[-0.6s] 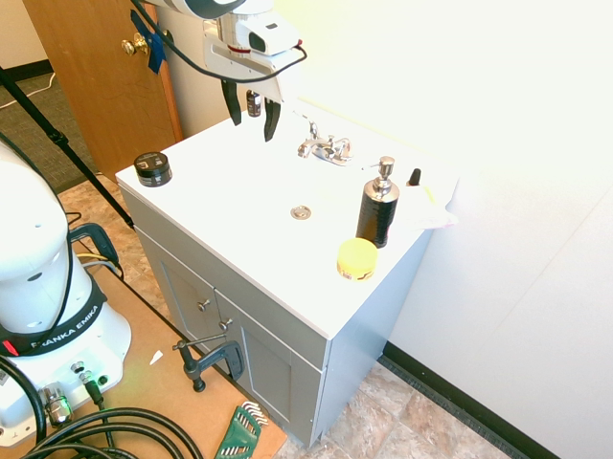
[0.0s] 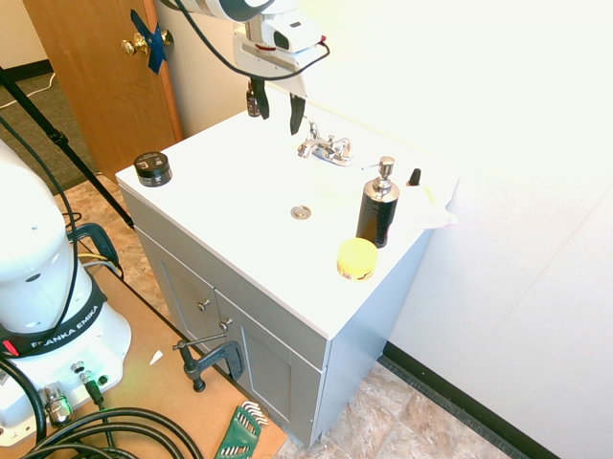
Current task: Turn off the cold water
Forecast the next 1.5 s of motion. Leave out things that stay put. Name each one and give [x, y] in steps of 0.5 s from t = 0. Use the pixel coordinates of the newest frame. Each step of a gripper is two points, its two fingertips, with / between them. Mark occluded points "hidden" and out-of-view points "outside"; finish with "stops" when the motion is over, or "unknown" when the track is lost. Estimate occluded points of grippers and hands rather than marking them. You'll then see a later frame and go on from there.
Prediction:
gripper: [300, 127]/[274, 113] [345, 141]/[321, 129] [364, 155]/[340, 144] [382, 157]/[358, 146]

